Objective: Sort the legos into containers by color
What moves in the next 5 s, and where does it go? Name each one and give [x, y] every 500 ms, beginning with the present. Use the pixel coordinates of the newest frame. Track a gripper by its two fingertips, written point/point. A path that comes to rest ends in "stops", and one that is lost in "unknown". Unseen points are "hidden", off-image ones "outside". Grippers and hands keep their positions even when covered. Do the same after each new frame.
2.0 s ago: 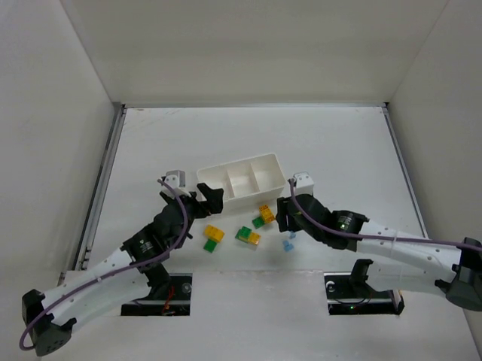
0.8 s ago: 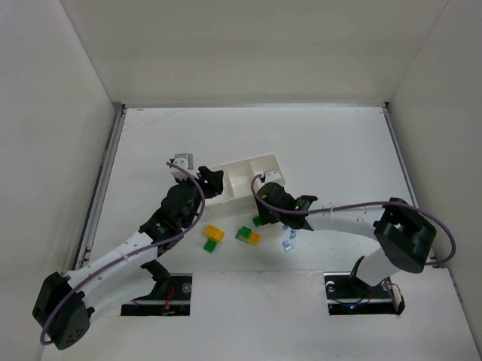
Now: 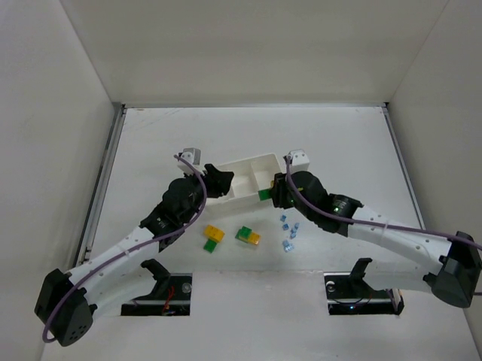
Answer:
flat green lego brick: [265, 194] [259, 176] [255, 175] [248, 172] [238, 169] [228, 167] [216, 171] [213, 185] [216, 190] hidden hidden
yellow lego brick with black stripes: [276, 189] [270, 171] [267, 169] [268, 168] [270, 167] [271, 166] [270, 166] [268, 168] [264, 167] [257, 170] [251, 175]
small yellow lego brick: [274, 183] [267, 166] [265, 166] [267, 164] [271, 162] [274, 161] [273, 162] [271, 163] [268, 163] [261, 166] [254, 170]
robot's left gripper: [221, 172]/[232, 172] [242, 183]/[251, 183] [249, 184]/[258, 185] [247, 176]/[255, 176] [249, 175]/[253, 175] [214, 166]/[218, 165] [209, 172]/[213, 171] [208, 174]/[214, 172] [216, 177]/[223, 175] [236, 176]/[244, 171] [236, 174]/[240, 163]
robot's right gripper: [271, 190]/[279, 189] [264, 173]/[272, 171] [259, 173]/[267, 171] [258, 173]/[266, 171] [258, 174]/[265, 172] [266, 169]/[272, 168] [265, 170]/[271, 169] [263, 172]/[270, 170] [261, 172]/[267, 171] [254, 170]/[258, 171] [249, 173]/[253, 173]

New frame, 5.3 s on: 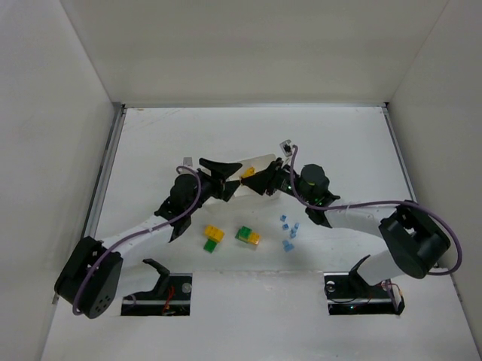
small yellow lego brick: [249, 172] [251, 170] [251, 169] [252, 168] [249, 170] [248, 172] [246, 173] [243, 176] [239, 178] [239, 177] [234, 175]
robot's left gripper: [240, 180]/[241, 164] [247, 181]/[246, 168] [248, 181]/[246, 169] [248, 180]/[246, 168] [249, 180]/[247, 169] [249, 181]/[247, 171] [248, 180]/[246, 171] [244, 180]/[242, 172] [241, 179]/[240, 171] [240, 176]/[241, 169] [233, 169]/[236, 163]
robot's right gripper: [242, 179]/[246, 177] [243, 177]/[247, 175] [243, 176]/[248, 173] [243, 176]/[248, 173] [240, 179]/[245, 176] [241, 180]/[246, 176] [239, 180]/[245, 176] [235, 185]/[247, 177] [236, 185]/[249, 175] [240, 183]/[245, 180] [252, 173]/[257, 170]

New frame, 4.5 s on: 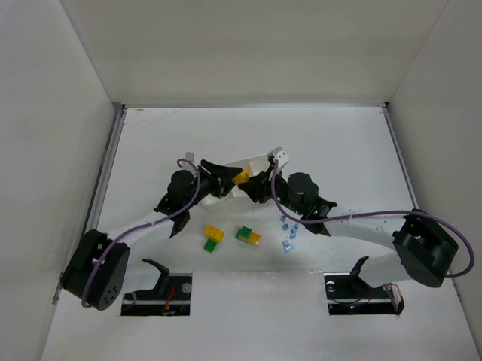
yellow lego brick with black stripes: [244, 178] [250, 173] [255, 169] [262, 165] [268, 182] [269, 181] stops
small yellow lego brick: [239, 178] [234, 175] [229, 173] [234, 170] hidden [264, 184] [266, 182] [268, 180] [268, 180] [268, 180] hidden
rounded green lego brick: [240, 236] [240, 236] [240, 236] [240, 236] [240, 236] [240, 236] [240, 236] [240, 236] [240, 236] [240, 235] [246, 195]
square green lego brick: [246, 232] [246, 232] [246, 232] [246, 232] [246, 232] [246, 232] [246, 232] [246, 232] hidden hidden [259, 180]
long yellow lego brick: [250, 238] [250, 238] [250, 238] [250, 238] [250, 238] [250, 238] [250, 238] [250, 238] [250, 238] hidden [255, 189]
robot's left gripper: [240, 176]/[241, 169] [233, 169]/[236, 163] [225, 171]/[230, 166] [231, 167]/[238, 163] [254, 166]/[261, 164] [258, 166]/[271, 163] [228, 160]/[241, 156] [216, 172]/[228, 168] [212, 175]/[223, 171] [211, 176]/[222, 171] [219, 176]/[231, 172]
robot's right gripper: [240, 183]/[245, 180] [252, 173]/[257, 170] [254, 174]/[260, 172] [257, 171]/[266, 169] [284, 160]/[287, 160] [295, 159]/[305, 161] [259, 184]/[269, 181] [242, 231]/[258, 217] [239, 240]/[249, 229] [241, 236]/[247, 230] [251, 190]/[257, 187]

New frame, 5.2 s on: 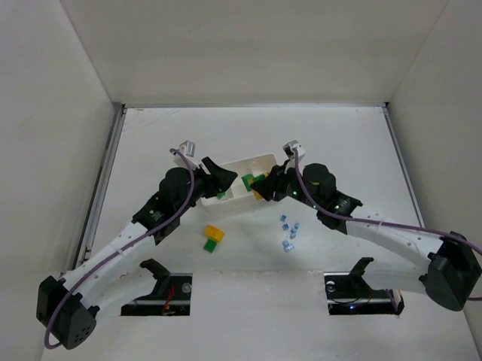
rounded green lego brick: [248, 182] [247, 178] [244, 164] [239, 162] [232, 161] [221, 161] [221, 168] hidden [220, 190] hidden hidden
square green lego brick: [259, 180] [258, 175] [258, 162] [253, 161] [256, 160] [267, 160] [266, 166] [265, 171] [265, 171] [263, 163] [262, 161]
long yellow lego brick: [255, 189] [255, 185] [253, 170] [248, 169] [250, 168] [260, 168] [260, 174] [261, 179] [260, 179] [257, 170] [256, 169]
robot's left gripper: [224, 177]/[235, 173] [229, 177]/[241, 173] [232, 164]/[240, 158] [236, 162]/[241, 157] [236, 163]/[239, 159] [217, 162]/[222, 158] [218, 170]/[226, 167] [214, 175]/[222, 171] [212, 176]/[225, 171] [234, 178]/[245, 176] [246, 183]/[259, 183]
robot's right gripper: [251, 185]/[257, 182] [251, 179]/[256, 177] [251, 165]/[253, 165] [246, 163]/[245, 165] [246, 163]/[245, 166] [259, 163]/[258, 165] [258, 169]/[261, 170] [258, 174]/[262, 174] [257, 174]/[262, 174] [255, 165]/[259, 166] [254, 162]/[259, 164]

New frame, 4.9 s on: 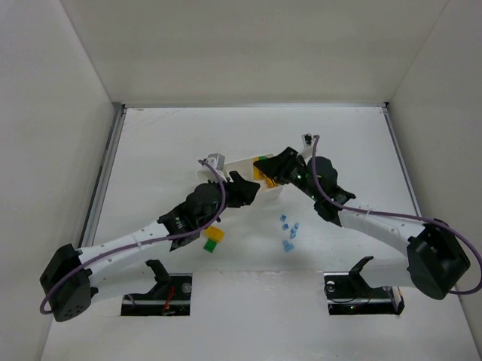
square green lego brick: [263, 161] [258, 163] [257, 163] [256, 165] [256, 170] [255, 172] [258, 170] [257, 168] [220, 182] [213, 200] hidden
long yellow lego brick: [257, 168] [253, 171] [251, 170] [250, 171] [248, 174] [248, 175] [244, 173] [223, 167] [198, 162] [216, 165] [259, 164]
robot's left gripper: [245, 184]/[258, 184] [247, 178]/[259, 179] [250, 175]/[257, 175] [248, 176]/[255, 176] [248, 179]/[254, 179] [248, 179]/[254, 180] [246, 179]/[252, 180] [217, 168]/[224, 167] [197, 167]/[203, 165] [218, 172]/[225, 170] [257, 167]/[264, 167]
robot's right gripper: [255, 162]/[259, 164] [251, 165]/[255, 168] [249, 167]/[253, 169] [252, 165]/[258, 170] [256, 165]/[261, 168] [253, 168]/[258, 171] [263, 165]/[266, 167] [248, 169]/[252, 171] [216, 177]/[224, 179] [249, 170]/[251, 170] [286, 170]/[291, 172]

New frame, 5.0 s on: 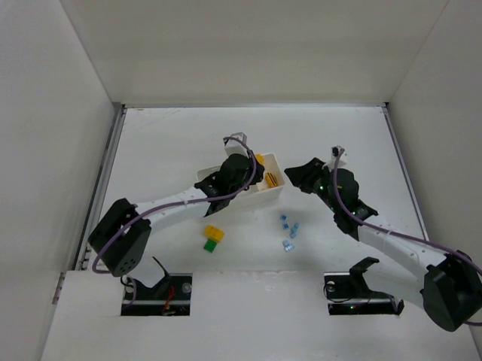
long yellow lego brick: [258, 163] [265, 177] [263, 177] [263, 177] [263, 177] hidden hidden [263, 177] stops
green lego brick: [210, 245] [210, 245] [210, 245] [210, 245] [208, 244] [231, 204] [251, 186] [256, 181] [258, 181] [228, 174] [217, 182]
wide yellow lego brick: [214, 233] [214, 233] [214, 233] [214, 233] hidden [251, 176] [263, 174] [268, 172] [272, 171] [277, 168] [276, 168]
robot's left gripper: [256, 168]/[263, 167] [259, 164]/[273, 162] [217, 164]/[229, 160] [184, 184]/[195, 178] [182, 192]/[191, 187] [198, 189]/[209, 185] [236, 183]/[247, 181] [245, 176]/[255, 175] [252, 175]/[256, 174] [218, 170]/[222, 168] [208, 177]/[219, 174]
robot's right gripper: [286, 169]/[291, 171] [287, 175]/[293, 176] [223, 245]/[236, 229] [207, 244]/[219, 229] [210, 238]/[215, 232] [229, 208]/[236, 203] [258, 181]/[265, 179] [262, 177]/[269, 176] stops

